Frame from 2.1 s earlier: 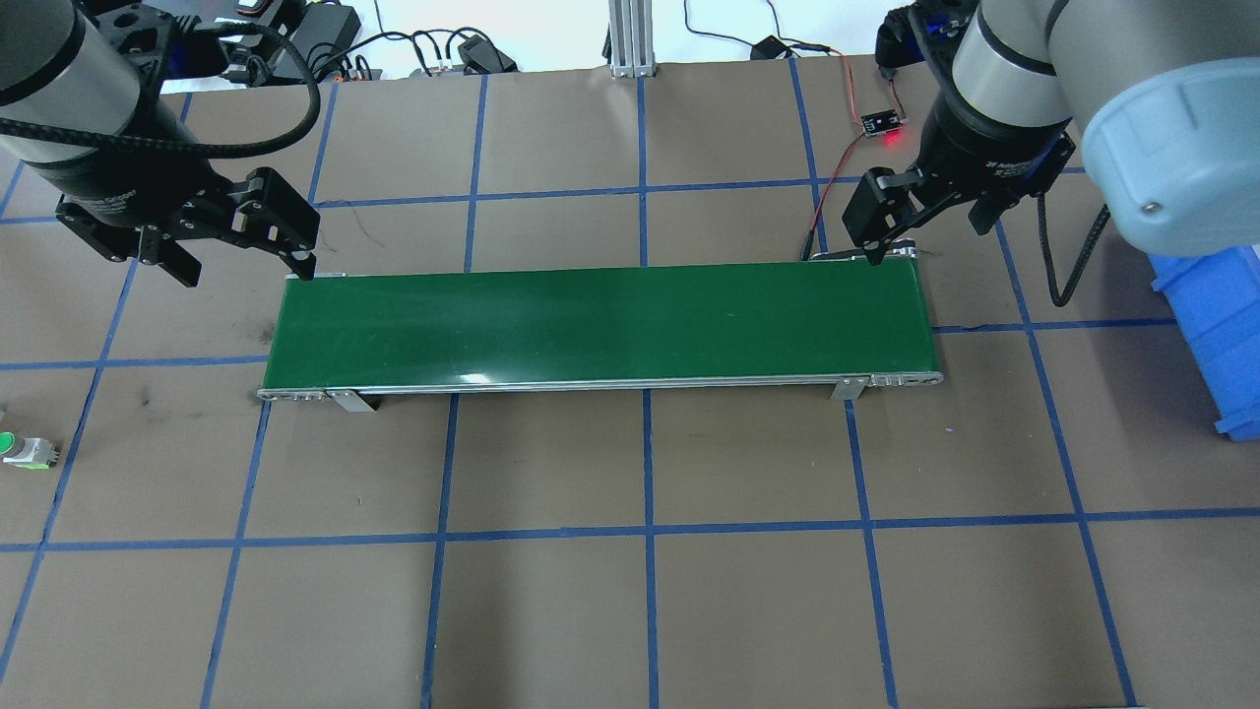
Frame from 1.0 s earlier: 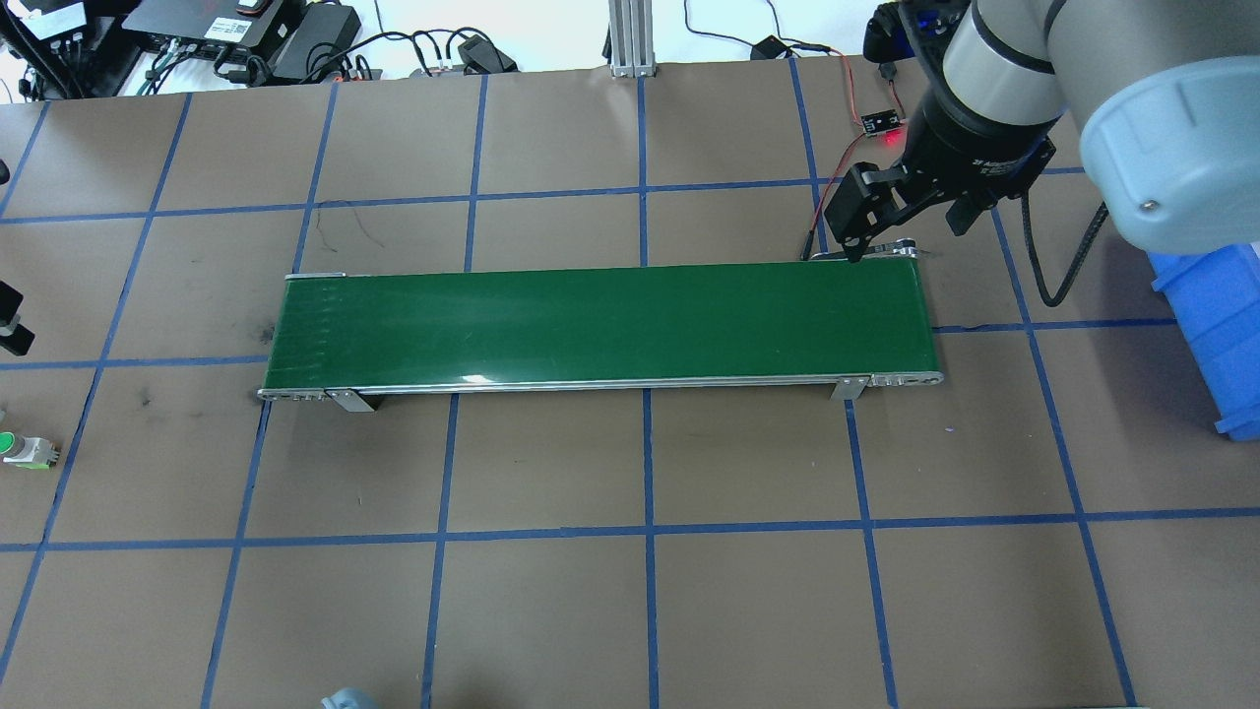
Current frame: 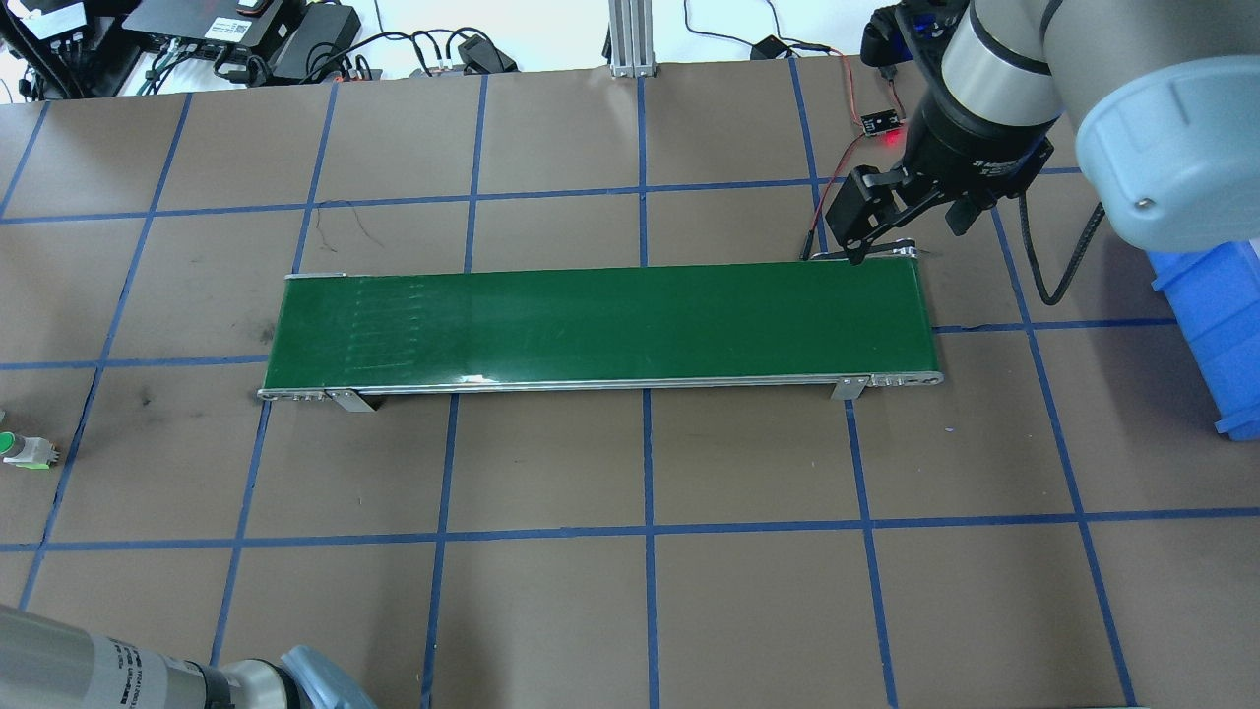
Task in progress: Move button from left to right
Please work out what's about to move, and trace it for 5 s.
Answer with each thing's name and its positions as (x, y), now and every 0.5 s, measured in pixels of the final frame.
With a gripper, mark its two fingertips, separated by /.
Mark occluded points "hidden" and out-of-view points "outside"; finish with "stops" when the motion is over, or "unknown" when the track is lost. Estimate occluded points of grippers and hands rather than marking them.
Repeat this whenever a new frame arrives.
green-capped push button: (26, 451) (26, 451) (26, 451) (26, 451) (26, 451) (22, 448) (14, 441) hidden (257, 303) (279, 318) (282, 321)
robot's left gripper: outside outside/(17, 458) outside/(27, 478) outside/(36, 481) (26, 476)/(37, 476) (30, 475)/(30, 475) (20, 429)/(20, 429) (167, 332)/(167, 332) (281, 319)/(281, 319) (291, 334)/(291, 334) (261, 333)/(311, 339)

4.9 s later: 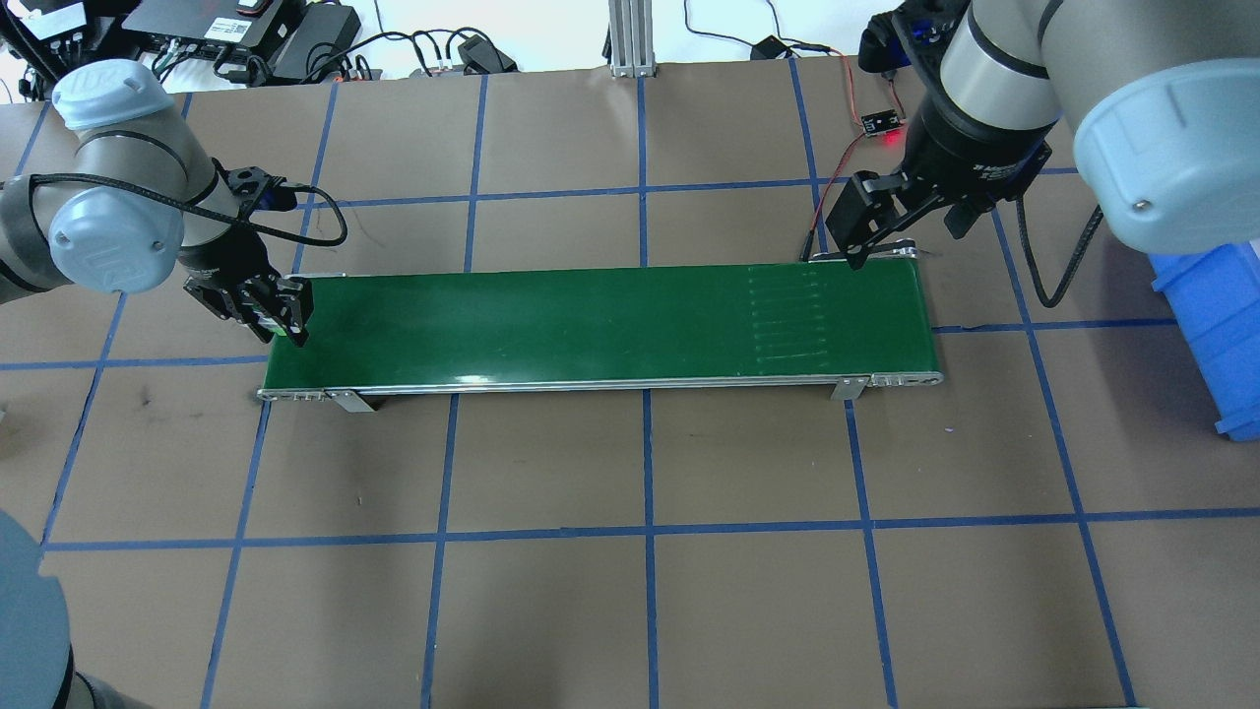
green-capped push button: (278, 321) (310, 321) (350, 319) (394, 317) (440, 315) (488, 314) (531, 313) (577, 312) (623, 311) (670, 309) (716, 307)
robot's left gripper: (267, 335)/(307, 340) (253, 330)/(321, 337) (268, 346)/(346, 339) (234, 368)/(324, 355) (201, 365)/(298, 354) (177, 372)/(280, 361) (162, 393)/(268, 381) (149, 397)/(258, 386) stops
robot's right gripper: (853, 261)/(949, 233) (853, 259)/(949, 231) (852, 258)/(948, 230) (842, 251)/(942, 235) (797, 244)/(894, 260) (747, 245)/(829, 278) (697, 250)/(773, 288) (682, 261)/(755, 299) (685, 275)/(750, 318) stops

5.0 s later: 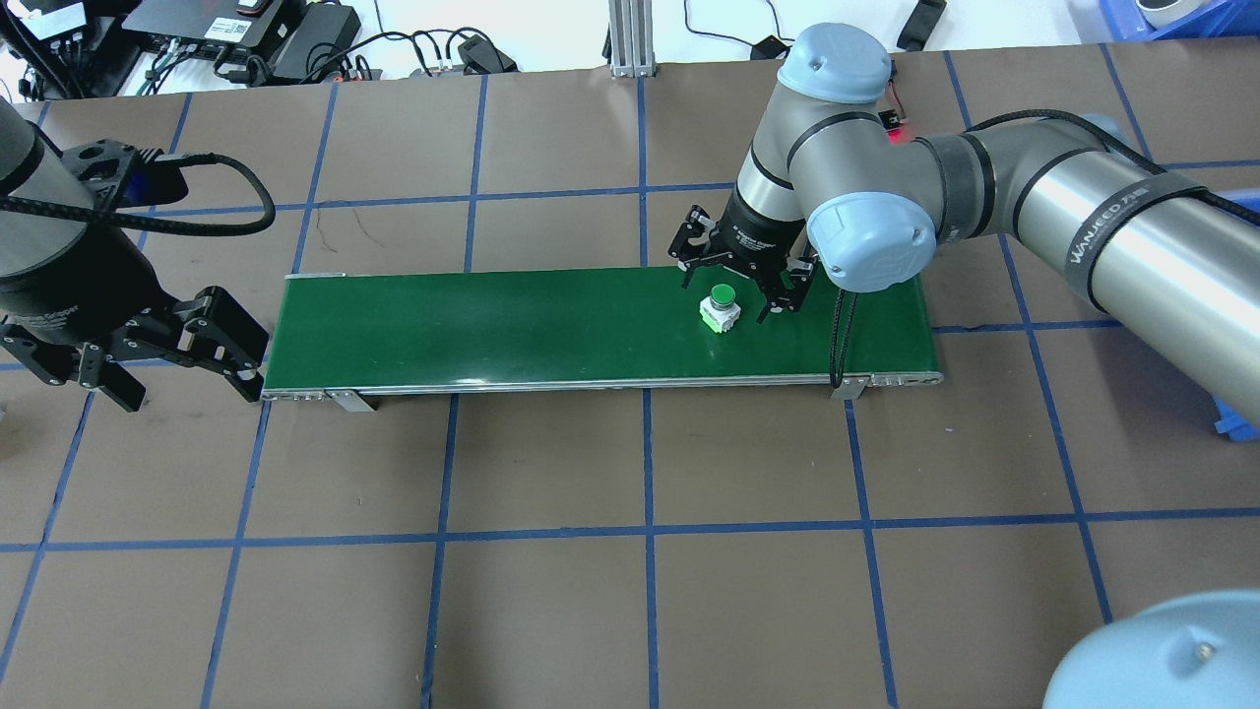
green-capped push button: (721, 307) (768, 305) (816, 303) (894, 269) (988, 207) hidden hidden hidden hidden hidden hidden
robot's right gripper: (688, 285)/(756, 318) (746, 305)/(783, 313) (810, 319)/(826, 318) (868, 280)/(883, 277) (1044, 206)/(1060, 199) outside outside outside outside outside outside

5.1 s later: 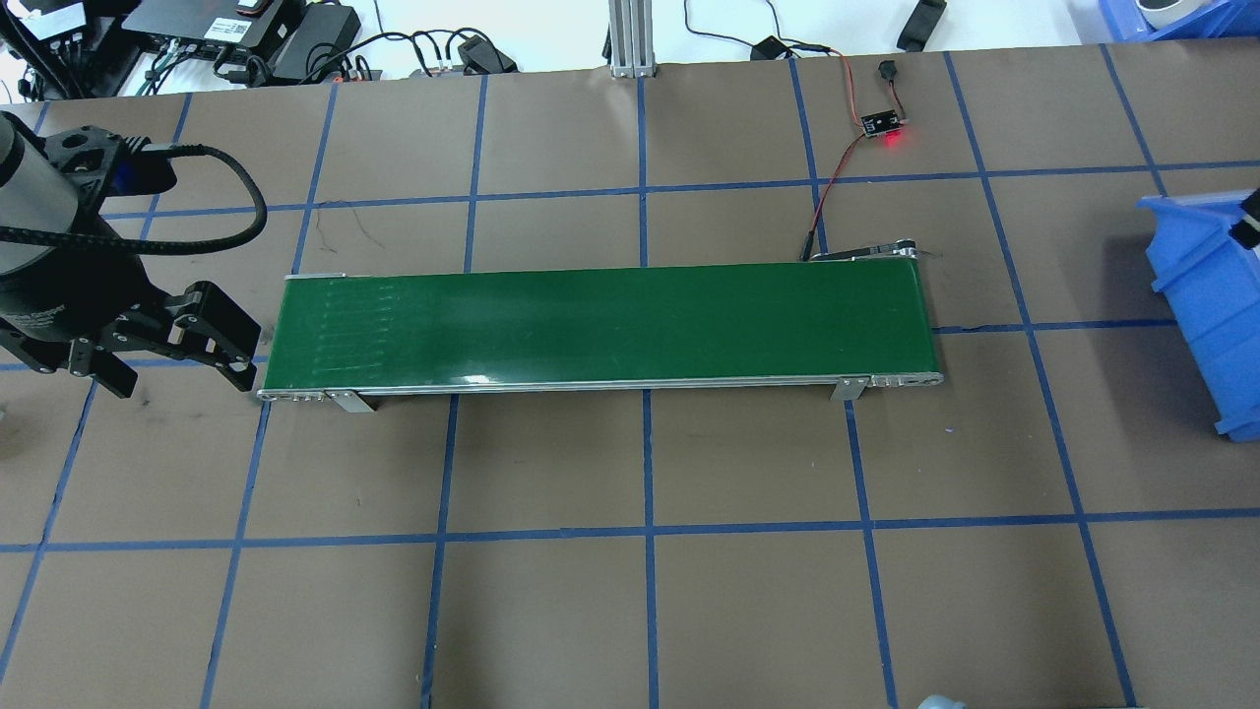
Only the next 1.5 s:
robot's right gripper: (1247, 237)/outside (1067, 221)/(1181, 198) (988, 225)/(1107, 209) (971, 223)/(1089, 211)

